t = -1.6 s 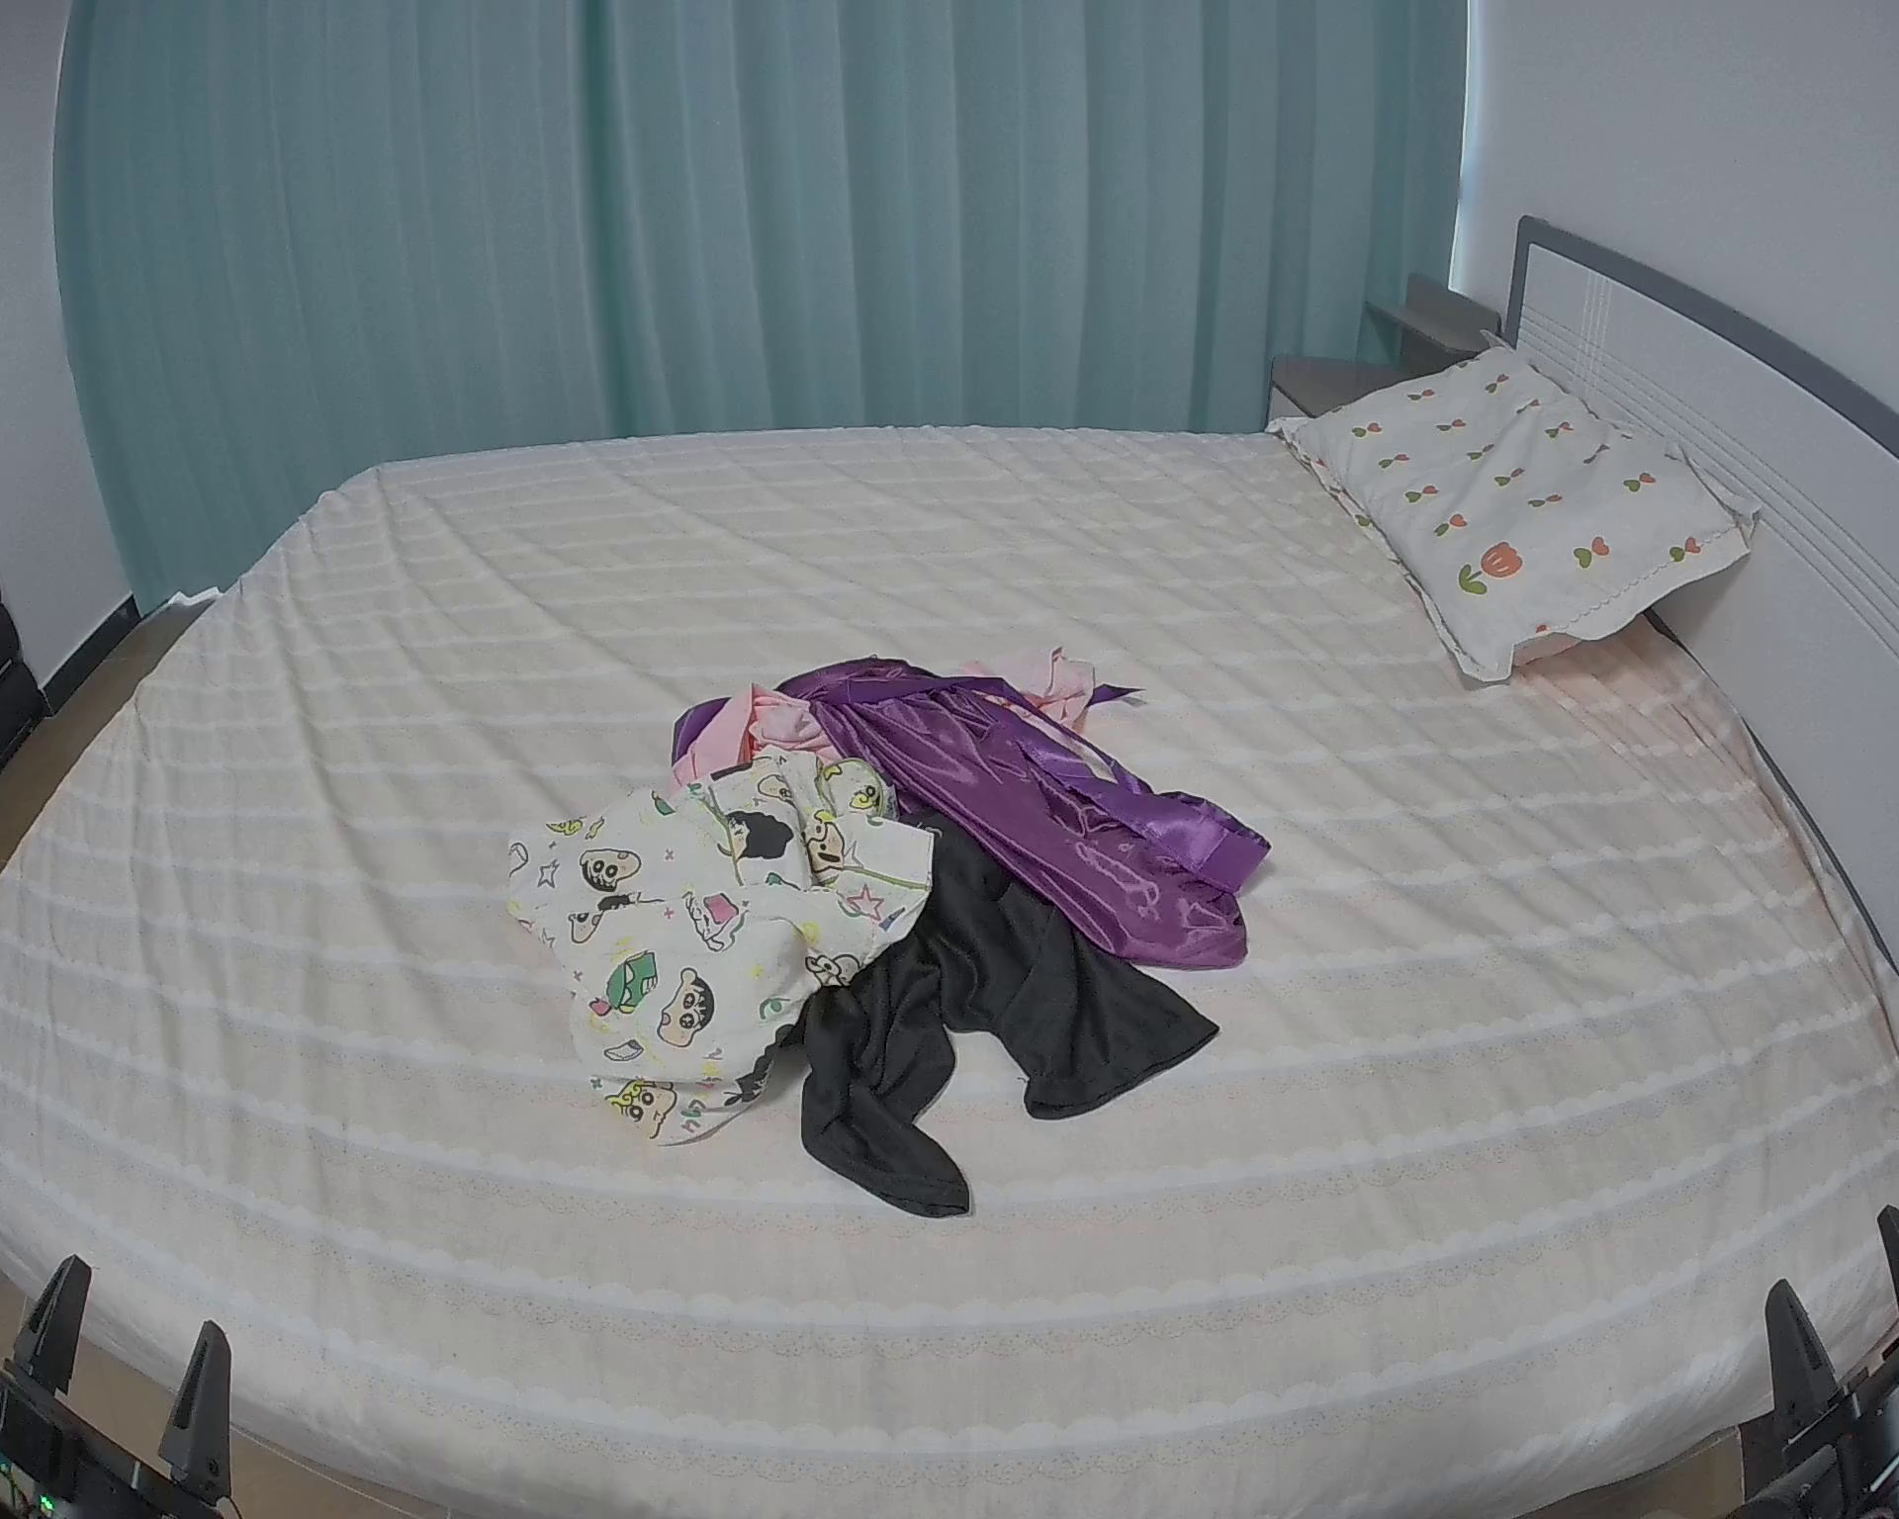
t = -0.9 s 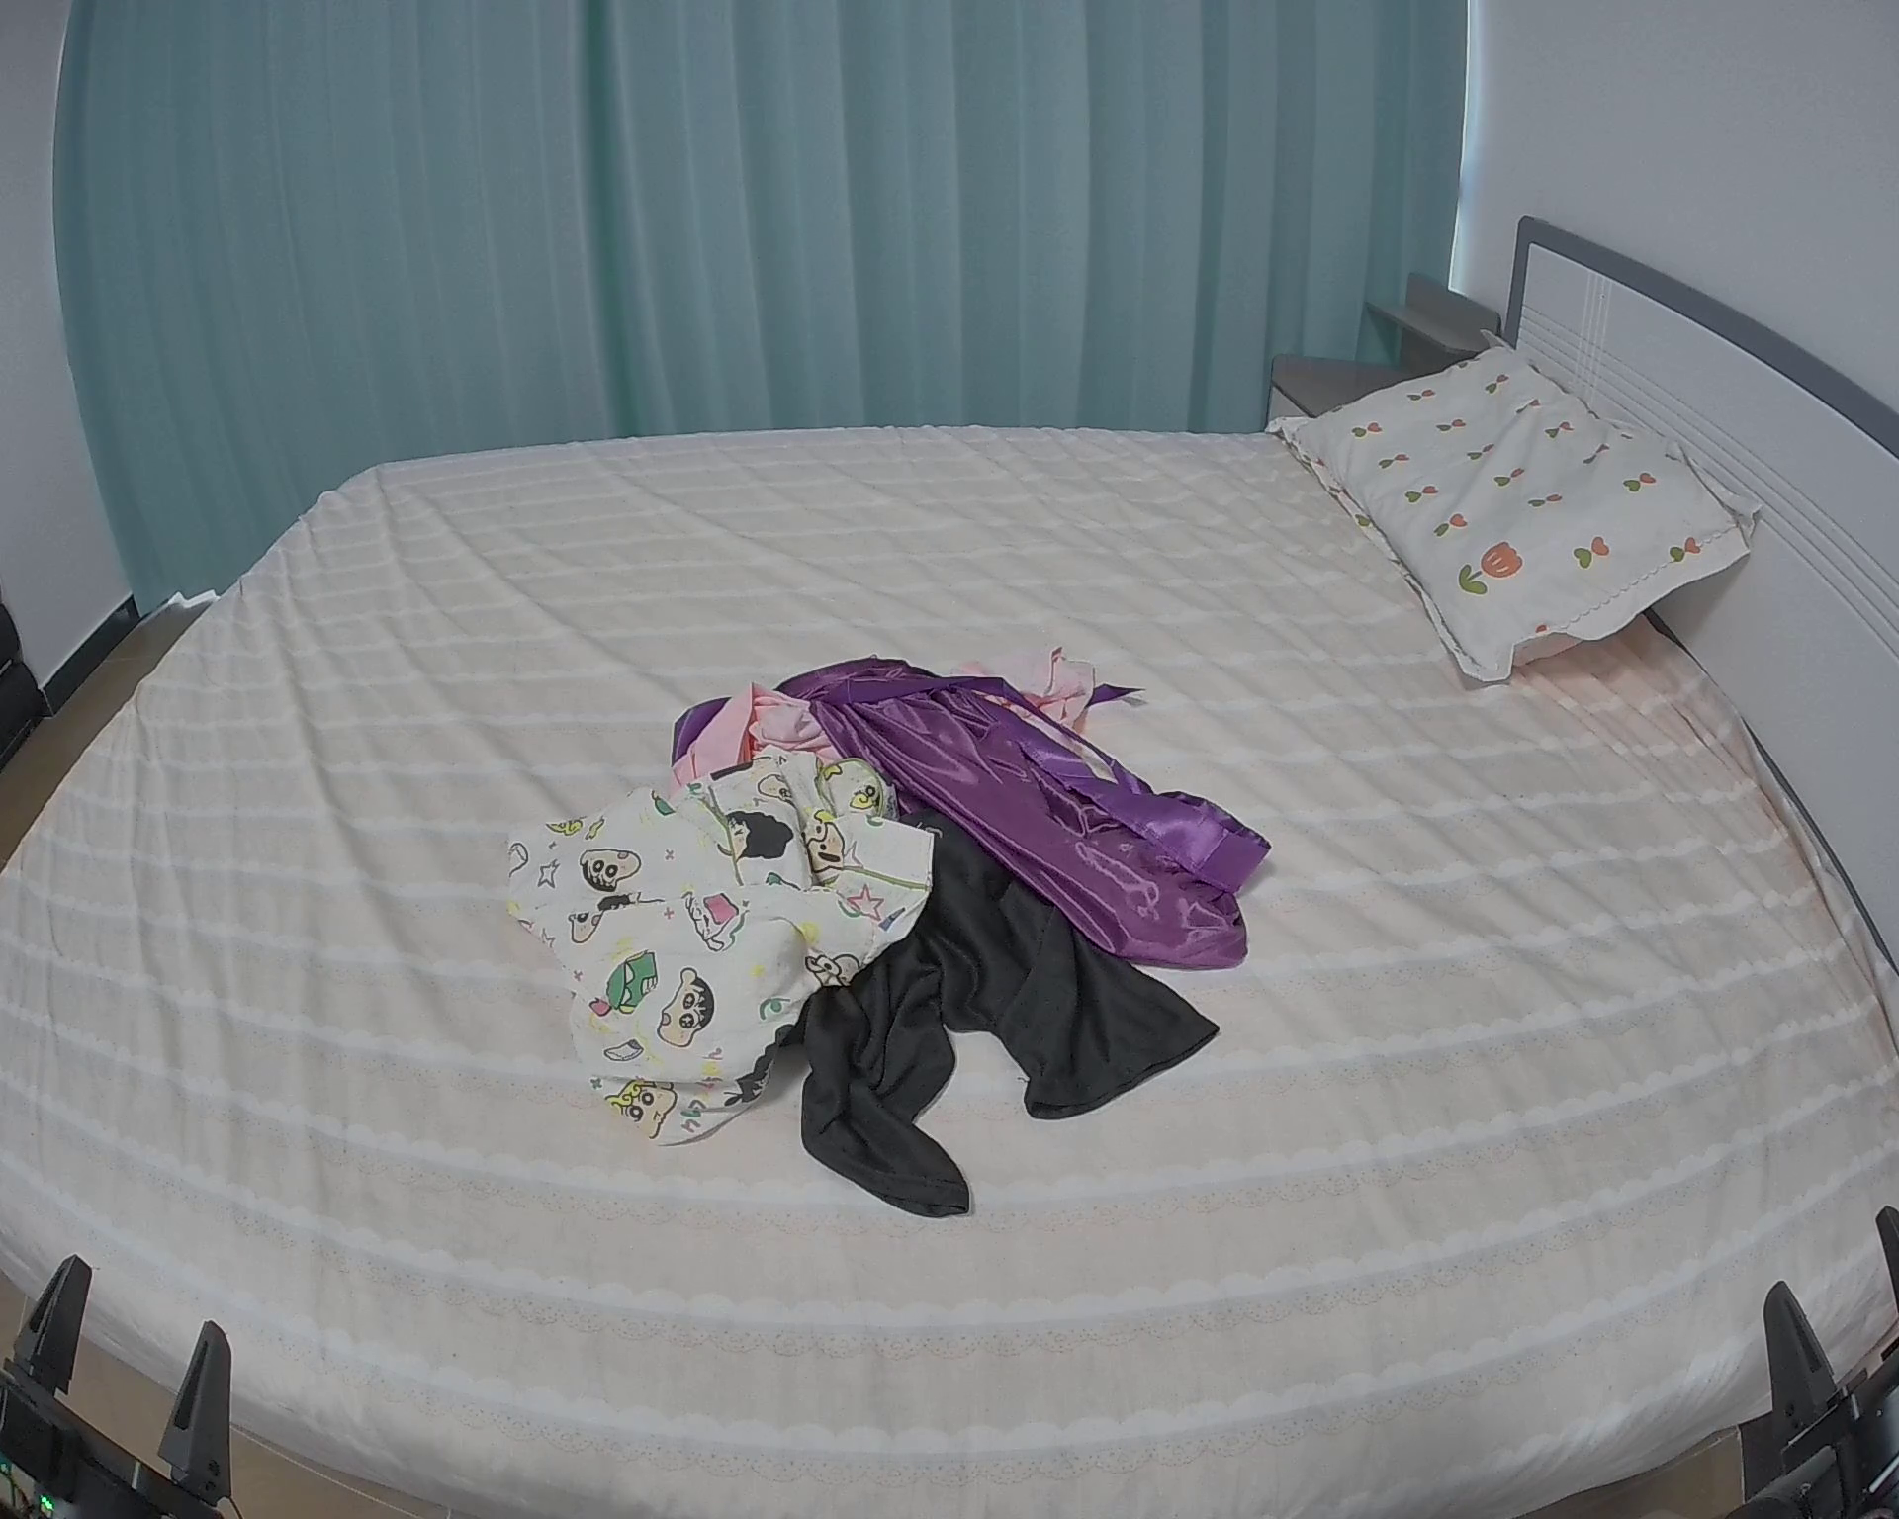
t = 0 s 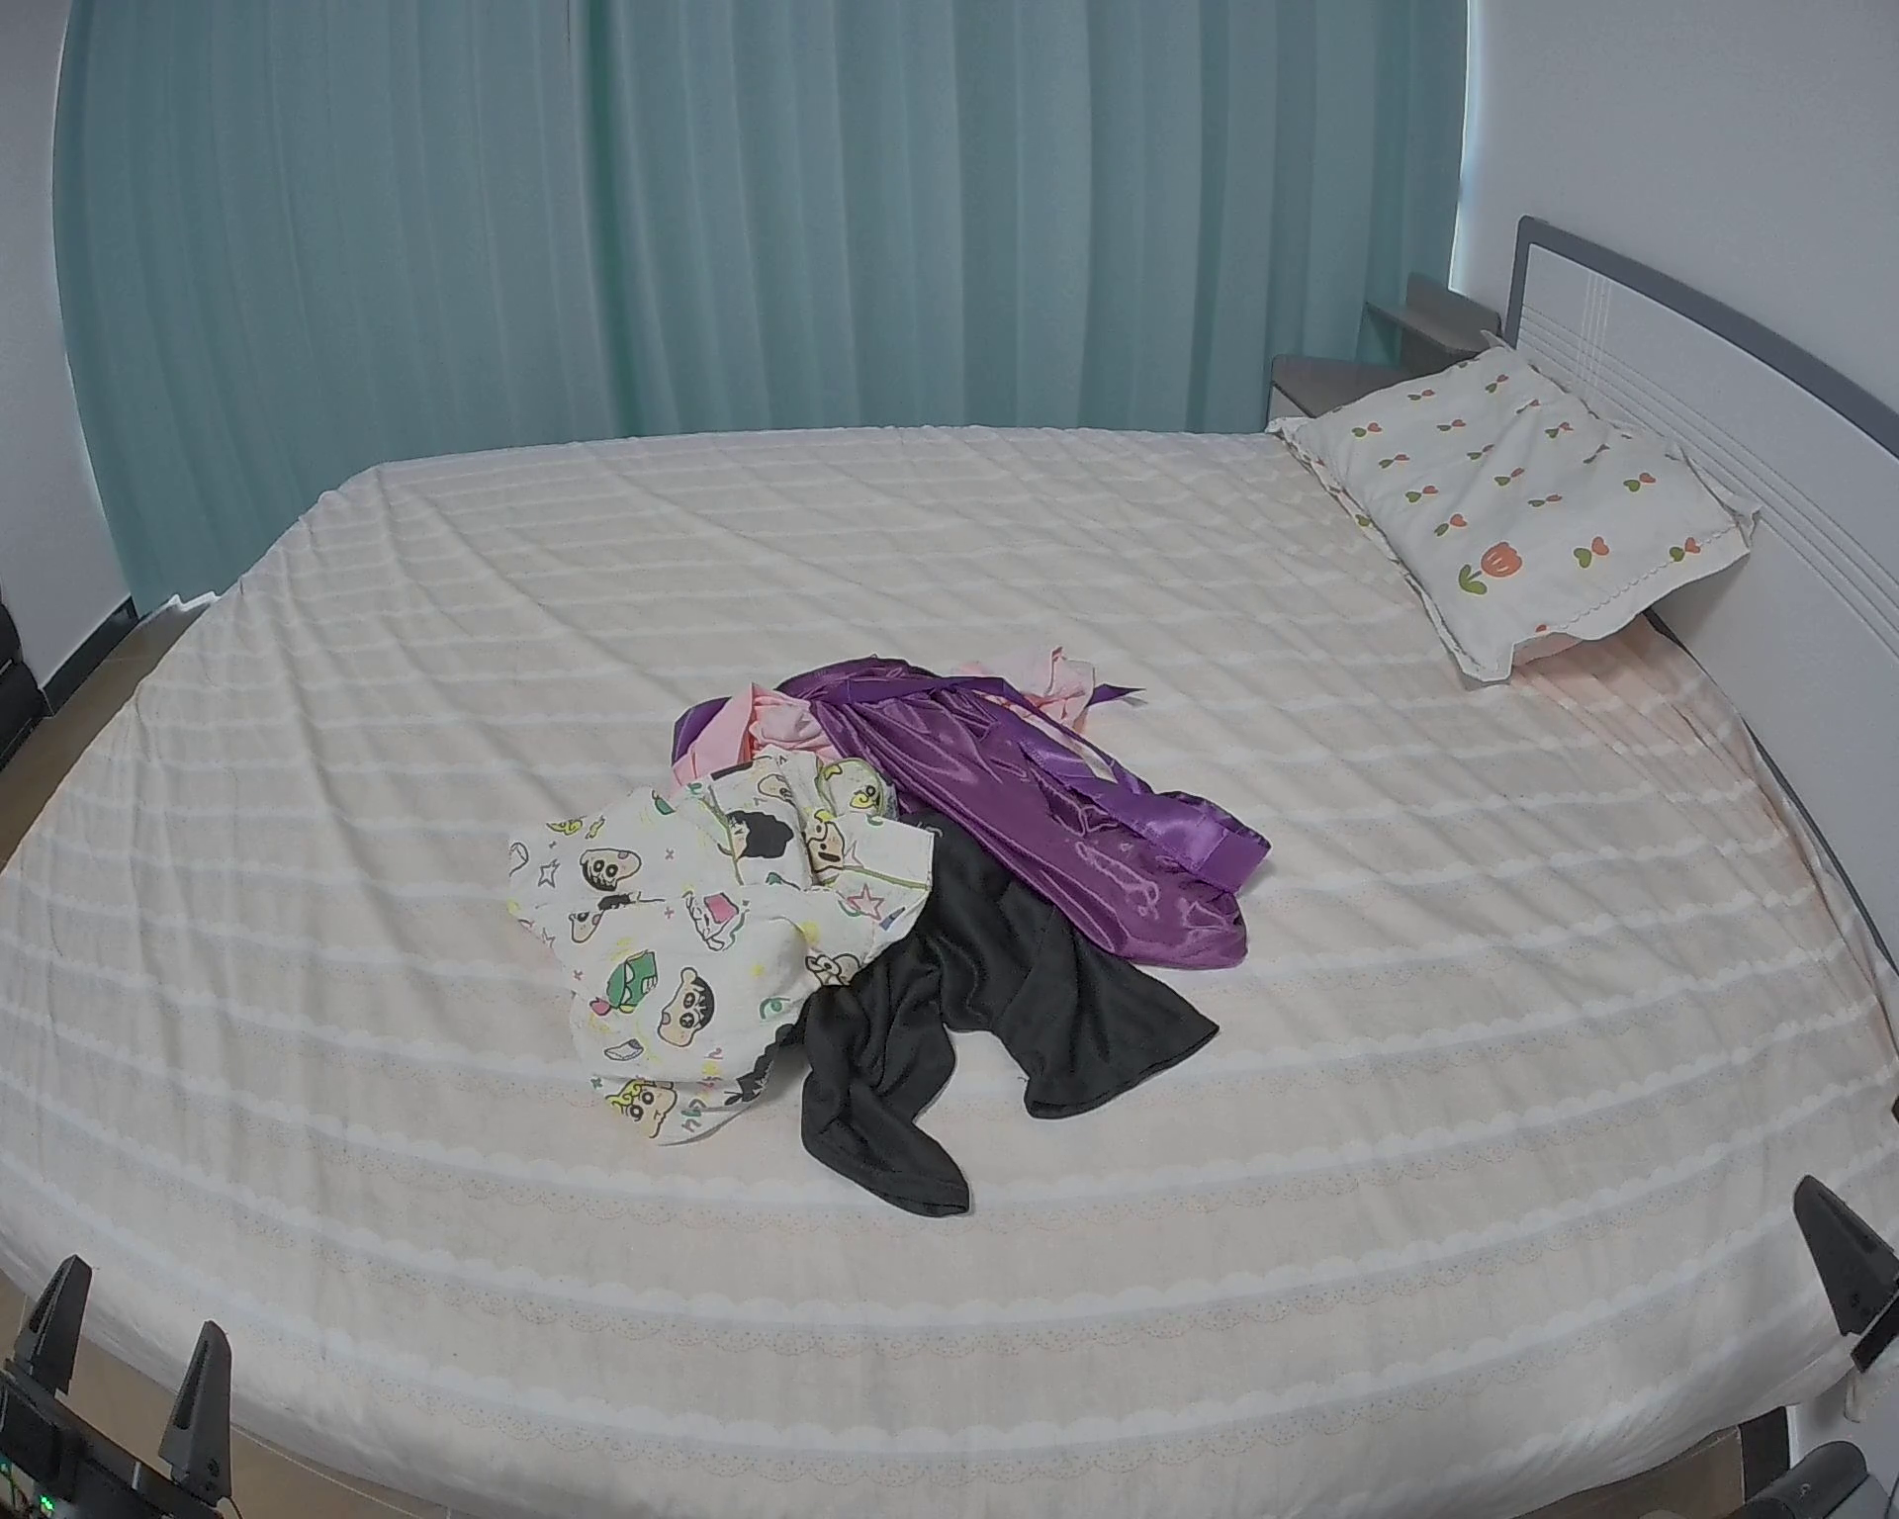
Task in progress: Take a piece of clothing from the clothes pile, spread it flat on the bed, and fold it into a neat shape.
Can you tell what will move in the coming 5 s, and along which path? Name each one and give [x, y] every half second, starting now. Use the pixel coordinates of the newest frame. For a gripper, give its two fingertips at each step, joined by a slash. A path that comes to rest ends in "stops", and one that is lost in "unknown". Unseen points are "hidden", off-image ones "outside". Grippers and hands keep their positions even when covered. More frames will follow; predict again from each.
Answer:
robot's left gripper: [84, 1263]/[214, 1328] [84, 1263]/[214, 1328] [84, 1263]/[214, 1328] [84, 1263]/[214, 1328] [84, 1263]/[214, 1328] [84, 1263]/[214, 1328] [85, 1262]/[218, 1332] [17, 1193]/[133, 1264] [156, 1174]/[288, 1268] [384, 1156]/[526, 1223] [582, 1175]/[742, 1184]
robot's right gripper: [1811, 1174]/outside [1616, 1022]/[1712, 1008] [1301, 944]/[1412, 1002] [1123, 993]/[1235, 1051] [1063, 994]/[1163, 1042] [1153, 1086]/[1159, 1089] [1191, 1085]/[1196, 1088] [1197, 1116]/[1203, 1120] [1209, 1103]/[1214, 1107] stops

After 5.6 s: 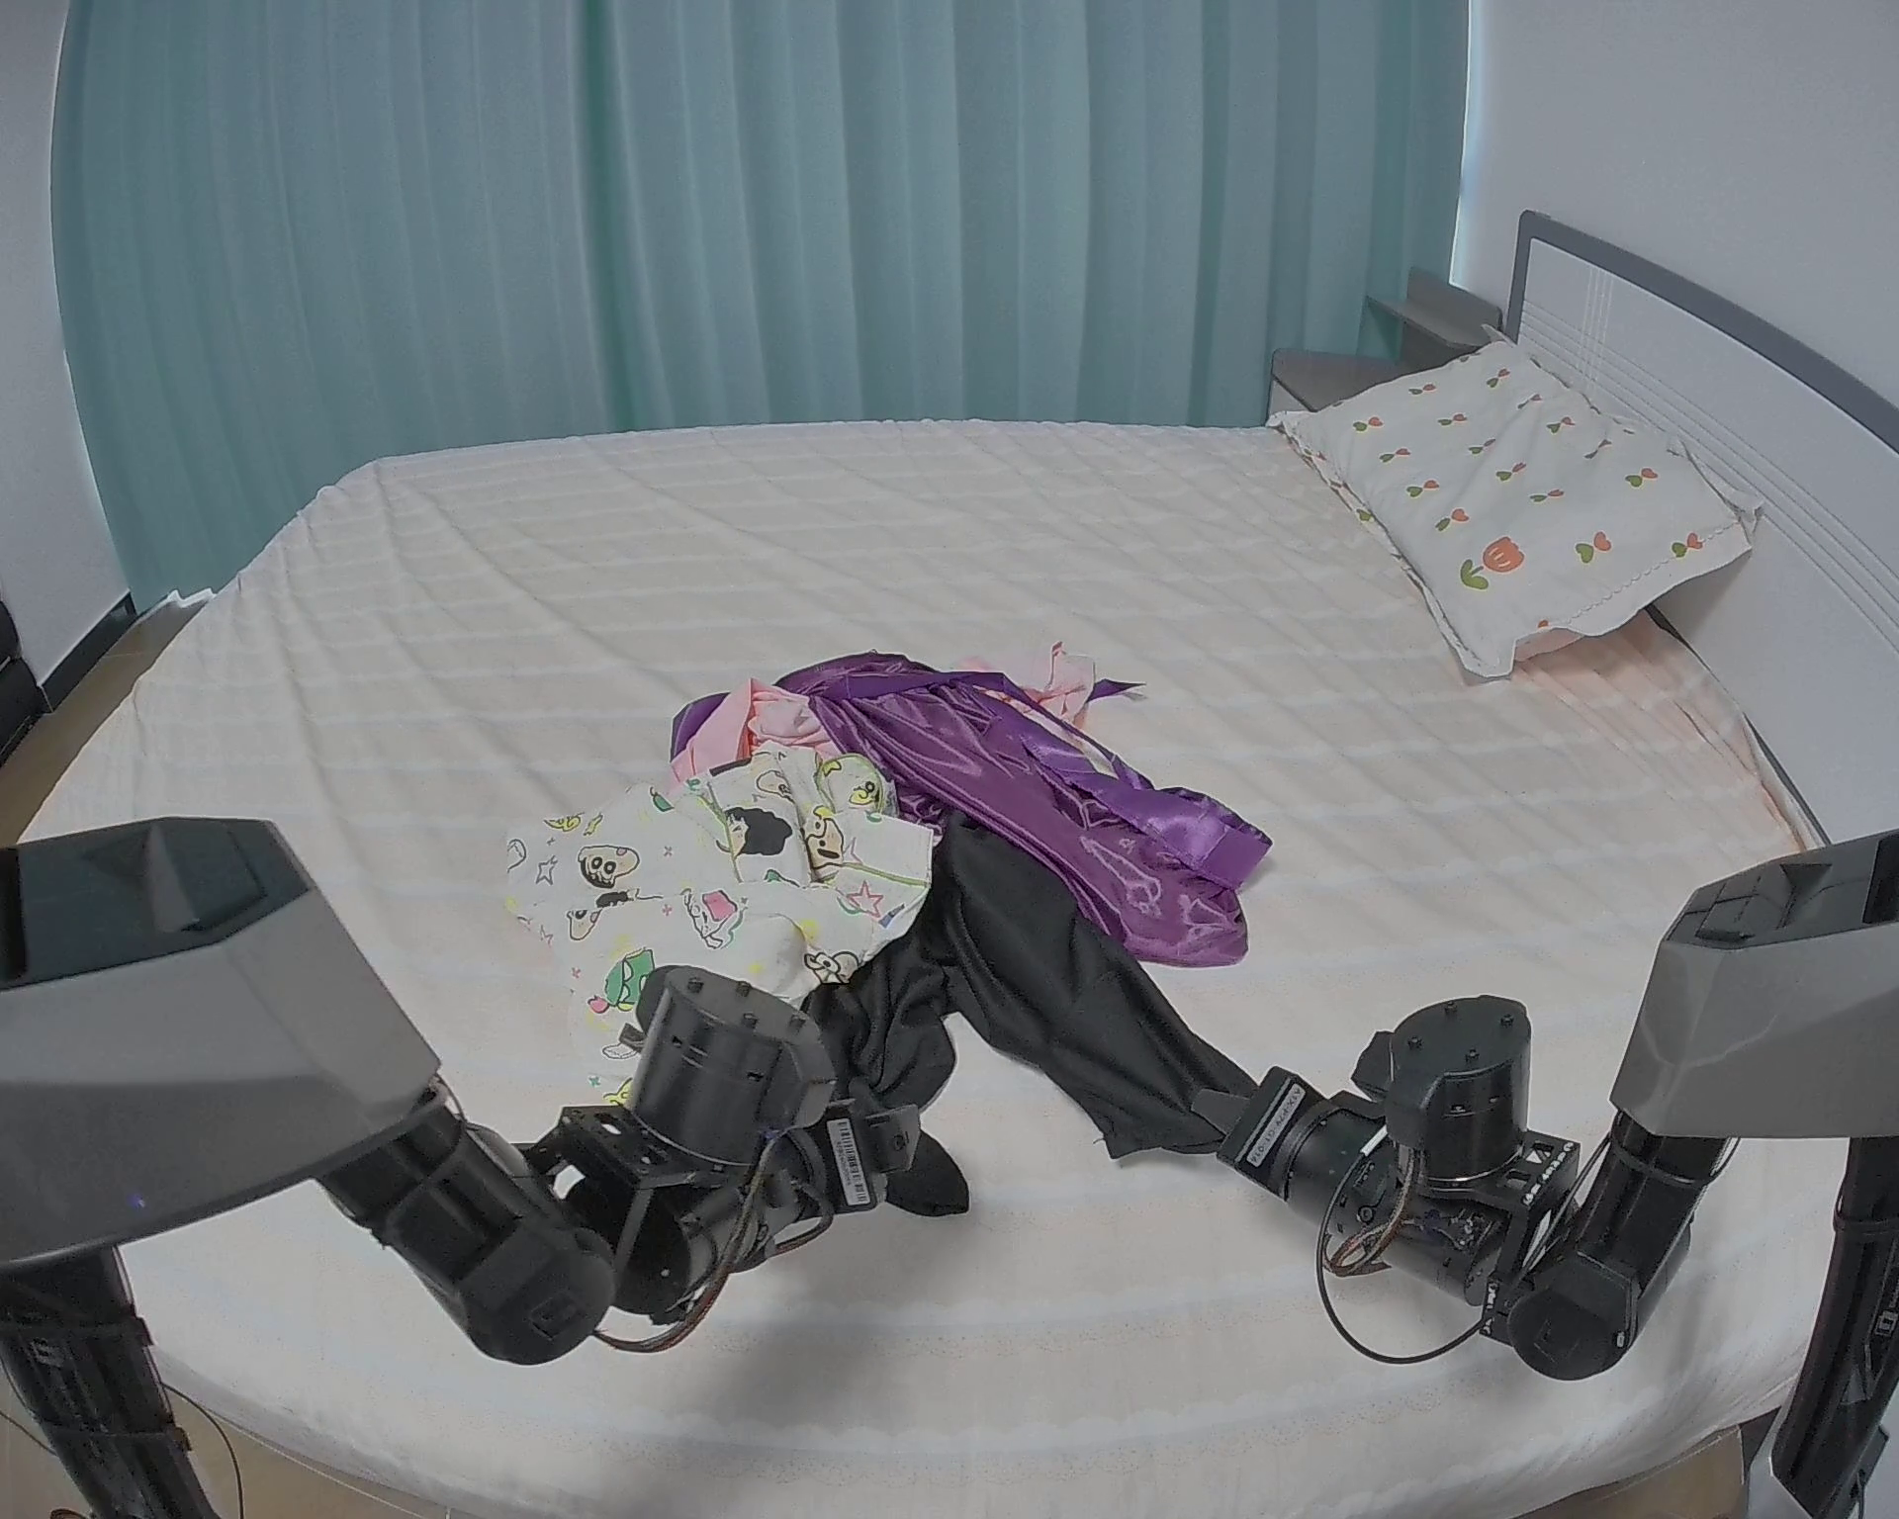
black T-shirt: [997, 1009] [999, 994] [1001, 979] [1003, 964] [986, 795] [997, 831] [1024, 957] [1049, 1012] [1070, 983] [1074, 968] [1058, 948]
robot's left gripper: [750, 1141]/[906, 1117] [795, 1112]/[940, 1082] [847, 1098]/[892, 1088] [823, 968]/[836, 962] [655, 570]/[667, 557] [540, 446]/[550, 430] [737, 734]/[747, 721] [780, 889]/[791, 878] [767, 888]/[778, 878] [764, 876]/[775, 865] [751, 844]/[762, 833]
robot's right gripper: [1205, 1096]/[1210, 1100] [1201, 1099]/[1206, 1102] [1202, 1098]/[1207, 1101] [1217, 1013]/[1222, 1017] [1362, 512]/[1366, 518] [1518, 358]/[1520, 366] [1347, 709]/[1348, 717] [1332, 806]/[1334, 813] [1386, 759]/[1388, 767] [1397, 756]/[1398, 764] [1422, 732]/[1424, 739]

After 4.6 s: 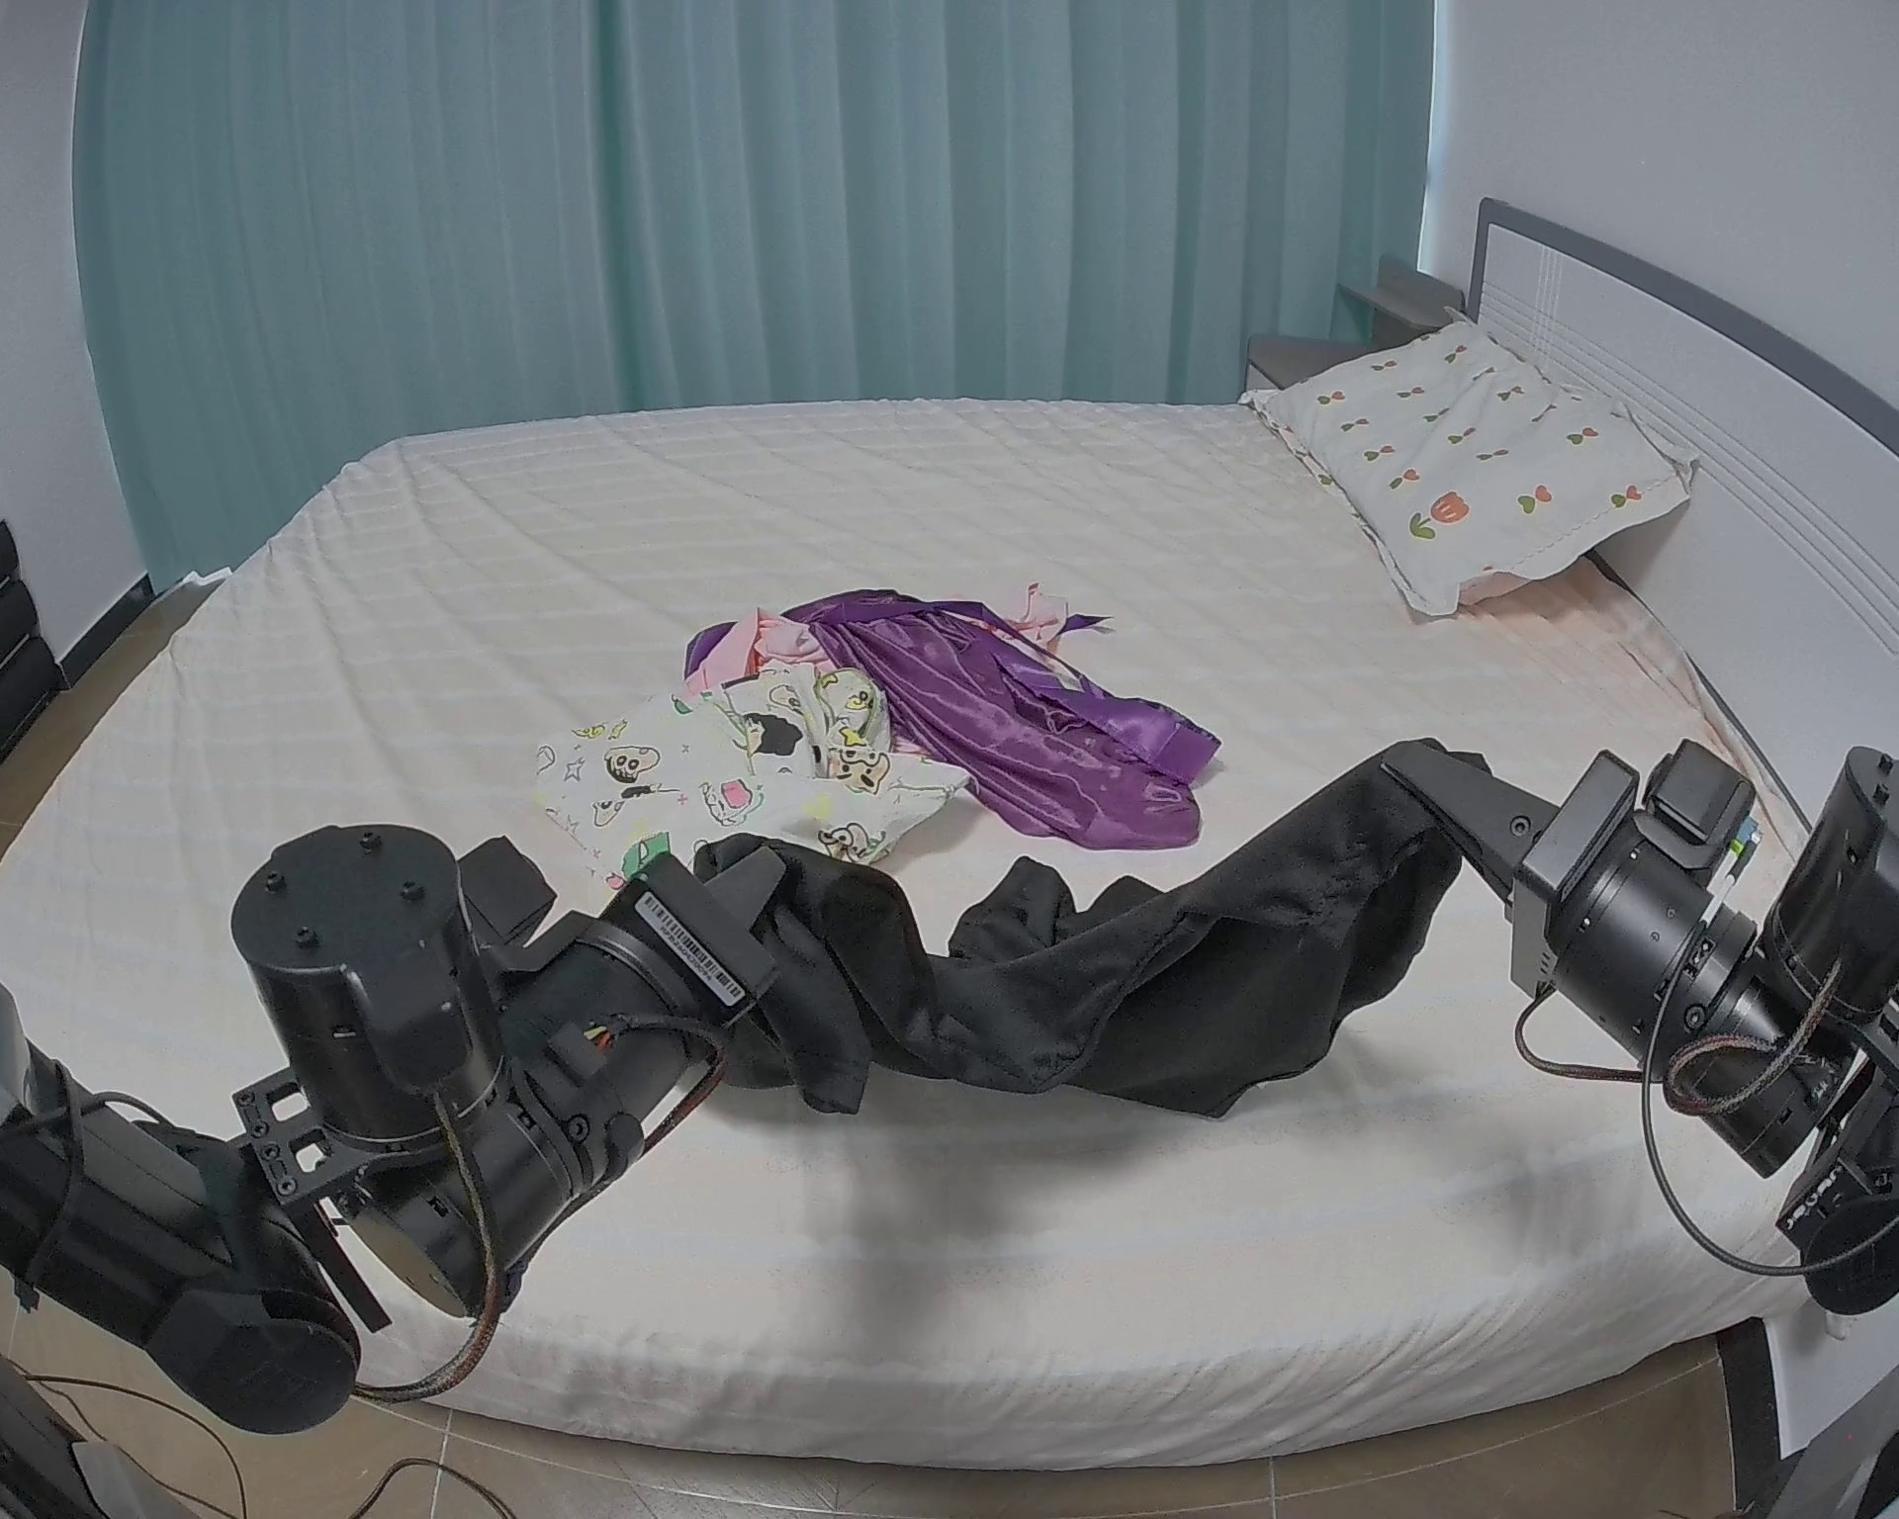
black T-shirt: [1074, 967] [1053, 943] [1012, 950] [973, 957] [949, 969] [932, 973] [933, 922] [1008, 800] [1018, 761] [969, 815] [977, 915]
robot's left gripper: [764, 876]/[775, 866] [748, 836]/[758, 825] [731, 805]/[741, 792] [724, 791]/[734, 778] [727, 799]/[737, 787] [722, 787]/[731, 775] [686, 749]/[696, 737] [495, 549]/[503, 532] [360, 432]/[367, 414] [411, 620]/[419, 606] [443, 678]/[452, 665]
robot's right gripper: [1400, 753]/[1402, 761] [1434, 715]/[1436, 722] [1495, 658]/[1496, 665] [1519, 650]/[1521, 657] [1492, 676]/[1496, 683] [1467, 688]/[1471, 694] [1463, 694]/[1466, 700] [1645, 363]/[1642, 373] [1504, 85]/[1506, 95] [1312, 212]/[1316, 219] [1291, 294]/[1295, 300]

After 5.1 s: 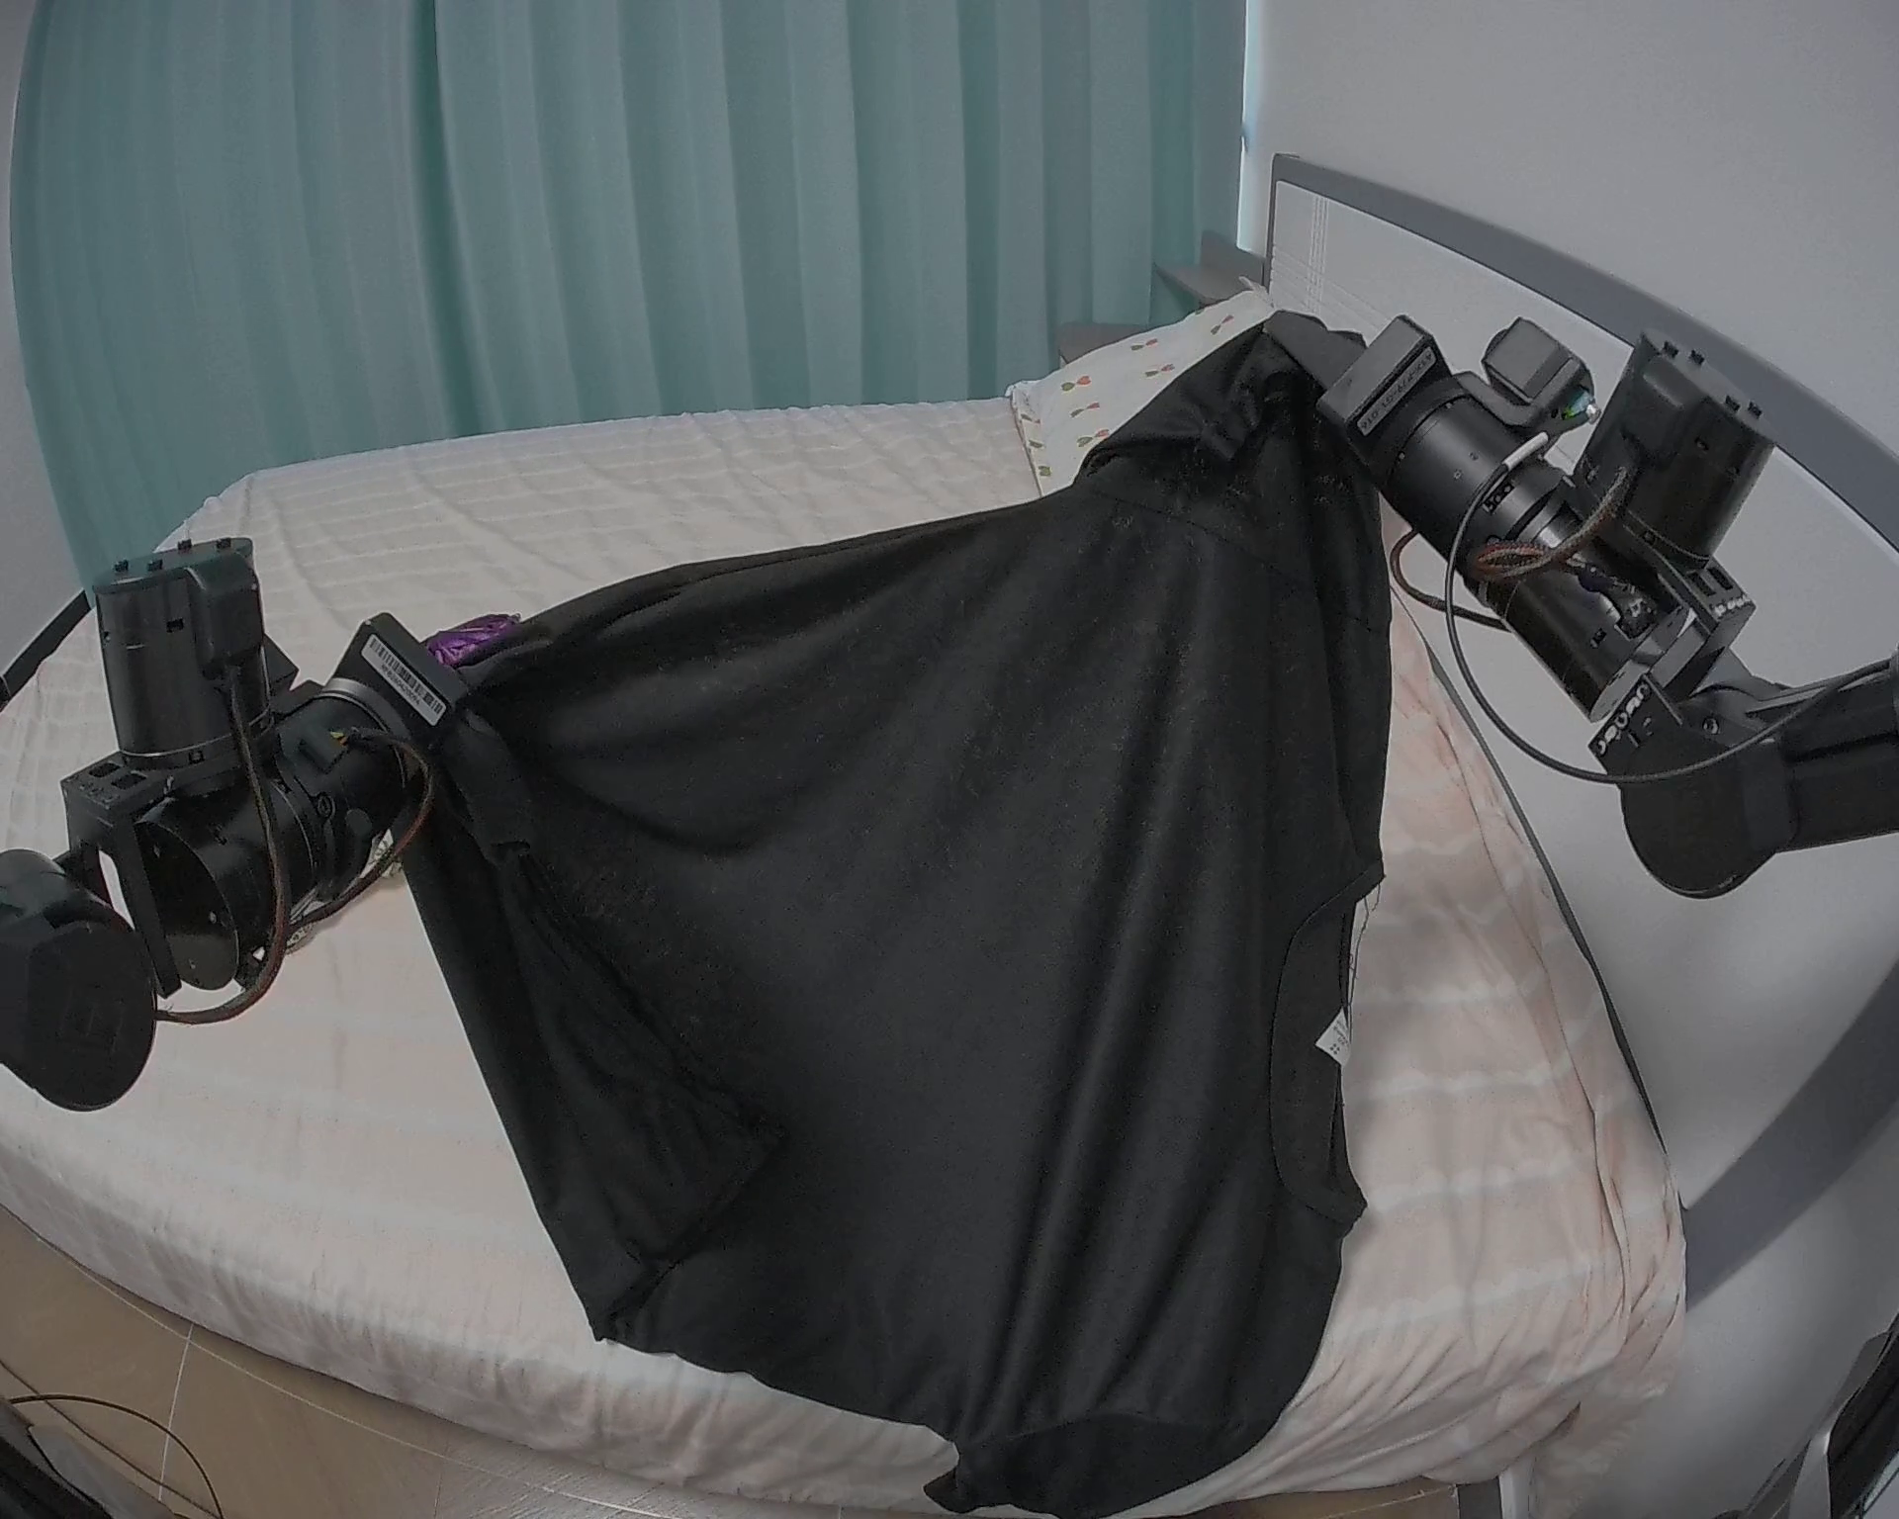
black T-shirt: [979, 934] [979, 1072] [970, 1167] [967, 1185] [967, 1187] [967, 1187] [967, 1187] [979, 1181] [1015, 1172] [1015, 1144] [1015, 1116]
robot's left gripper: [449, 697]/[457, 685] [531, 823]/[539, 812] [565, 916]/[639, 798] [557, 965]/[625, 847] [550, 1001]/[617, 879] [586, 1068]/[657, 951] [590, 1076]/[660, 961] [588, 1077]/[658, 962] [584, 1075]/[654, 960] [585, 1079]/[656, 964] [596, 1094]/[669, 981]
robot's right gripper: [1281, 327]/[1286, 333] [1256, 517]/[1260, 523] [1222, 630]/[1298, 713] [1313, 757]/[1394, 832] [1345, 921]/[1427, 991] [1303, 990]/[1379, 1054] [1274, 1016]/[1311, 1043] [1354, 927]/[1359, 931] [1380, 865]/[1395, 879] [1358, 891]/[1434, 961] [1330, 993]/[1408, 1074]

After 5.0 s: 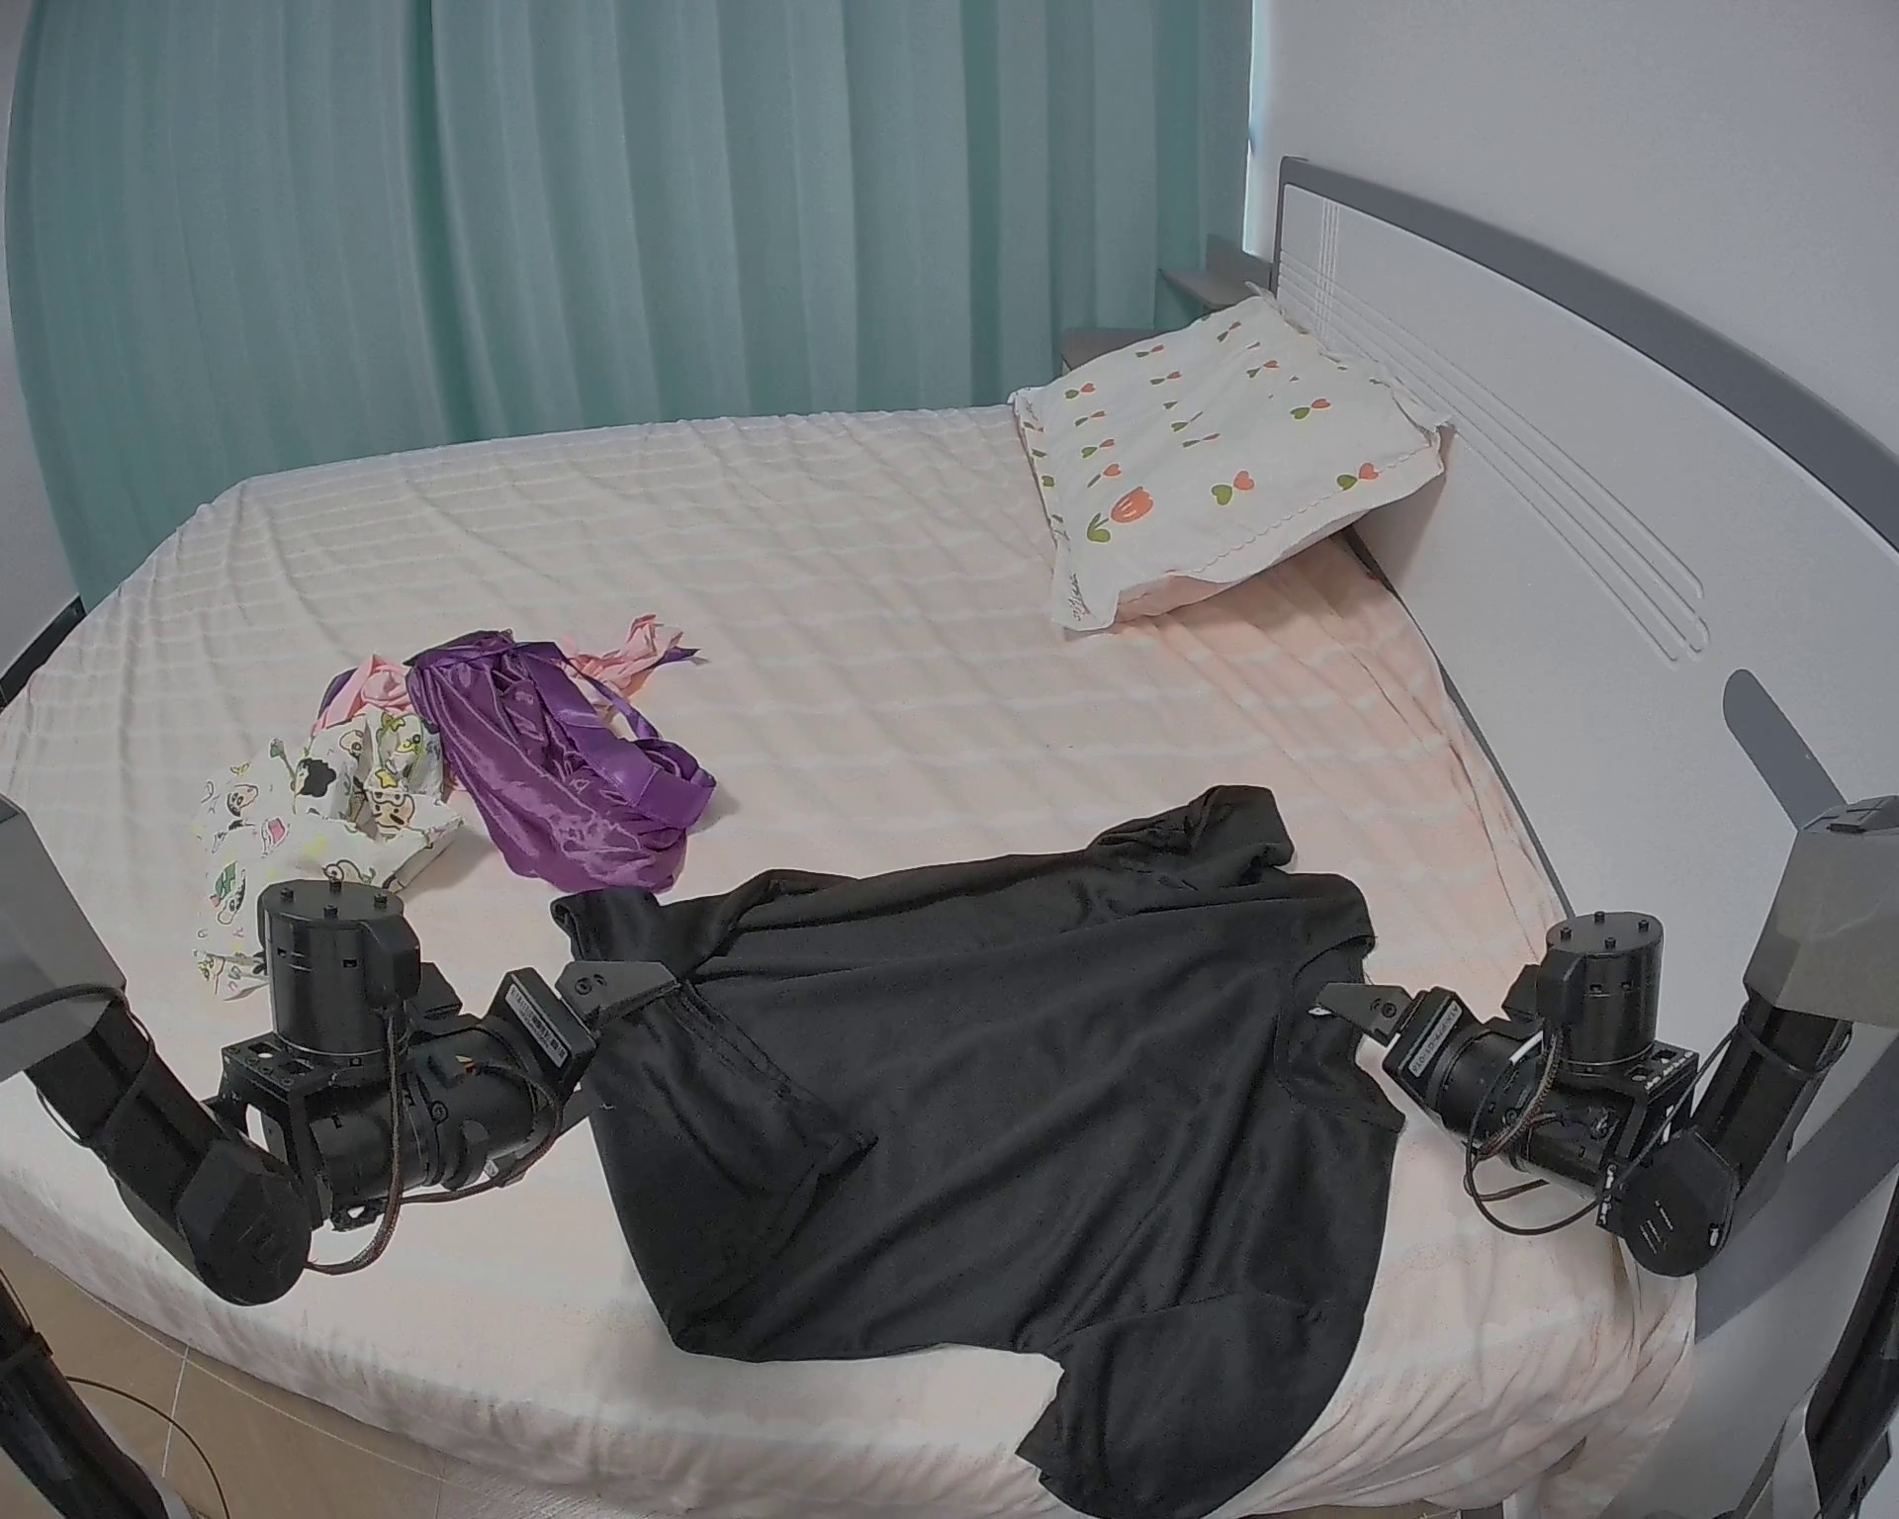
black T-shirt: [1015, 1116] [1049, 1069] [1101, 1021] [1142, 991] [1166, 989] [1219, 985] [1261, 983] [1261, 986] [1240, 1000] stops
robot's left gripper: [596, 1094]/[669, 981] [607, 1097]/[679, 982] [597, 1082]/[668, 966] [594, 1075]/[668, 959] [589, 1073]/[661, 956] [577, 1065]/[649, 951] stops
robot's right gripper: [1330, 993]/[1408, 1074] [1337, 1011]/[1416, 1090] [1325, 990]/[1402, 1071] [1312, 996]/[1390, 1075] [1307, 997]/[1386, 1076] [1237, 966]/[1317, 1041] [1143, 971]/[1234, 1034] [1155, 1012]/[1160, 1015] [979, 1125]/[985, 1127] [816, 1230]/[938, 1228] [967, 1089]/[1081, 1121]

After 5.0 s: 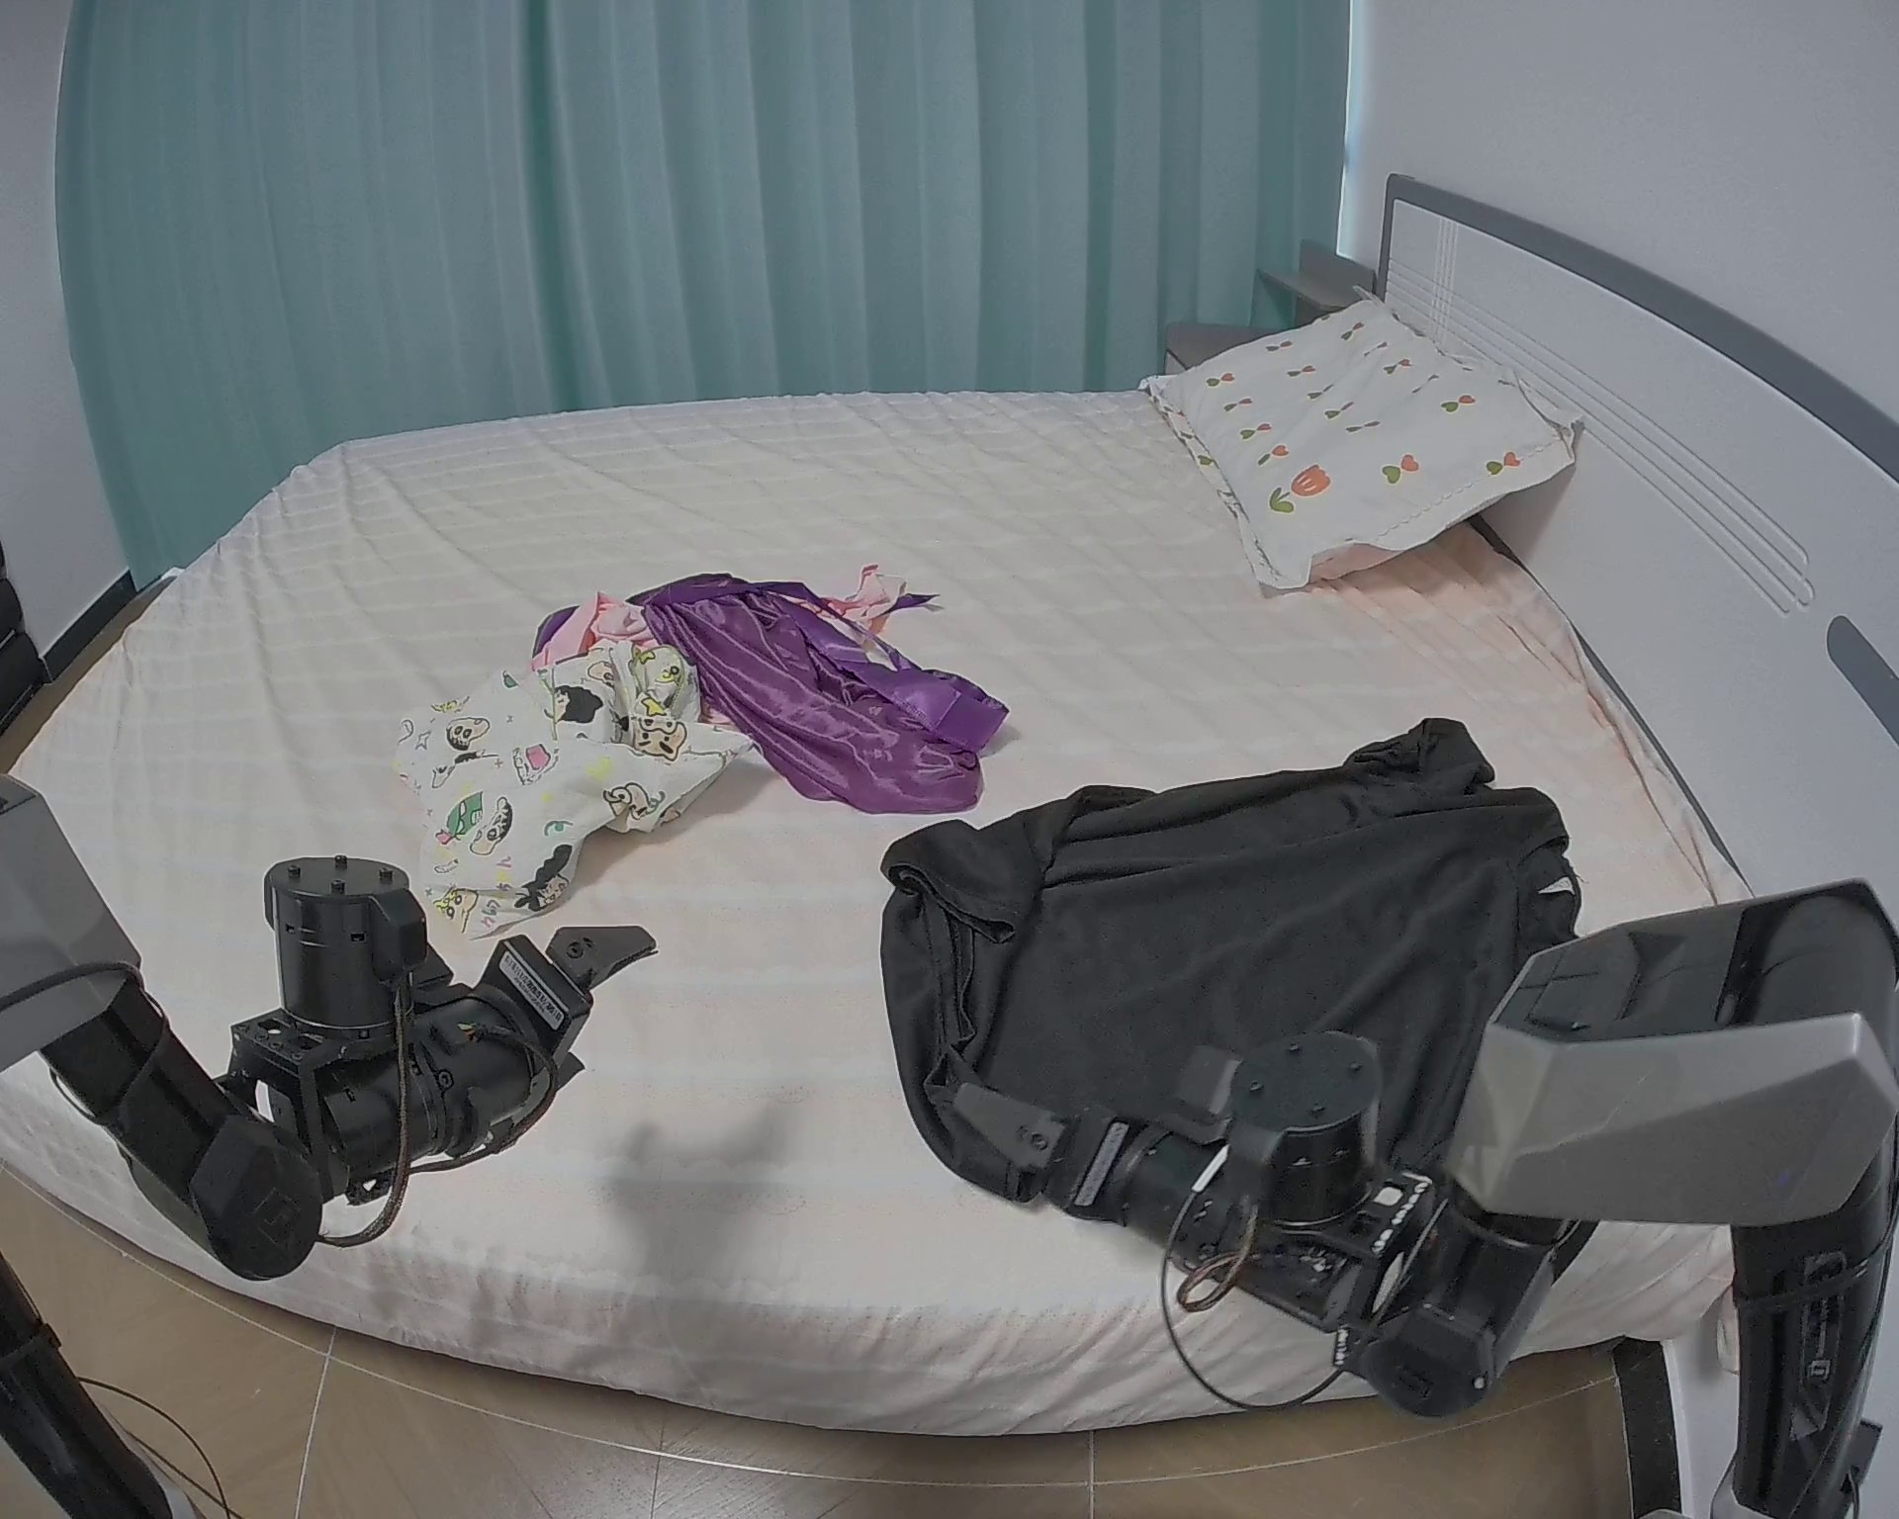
black T-shirt: [1234, 1003] [1205, 1001] [1182, 1007] [1170, 1025] [1158, 1043] [1154, 1065] [1157, 1083] [1154, 1081] stops
robot's left gripper: [579, 1060]/[650, 944] [609, 1074]/[684, 959] [661, 1067]/[739, 948] [726, 1005]/[806, 890] [792, 1022]/[886, 914] [825, 1010]/[922, 904] [887, 1046]/[992, 945] [876, 1006]/[972, 909] [708, 812]/[785, 715] [647, 818]/[721, 719] [731, 1008]/[837, 916]
robot's right gripper: [967, 1089]/[1081, 1121] [1179, 1042]/[1270, 1097] [1311, 974]/[1386, 1047] [1328, 974]/[1399, 1051] [1333, 971]/[1403, 1051] [1338, 963]/[1407, 1043] [1333, 966]/[1402, 1046] [1330, 971]/[1400, 1050] [1326, 978]/[1397, 1056] stops

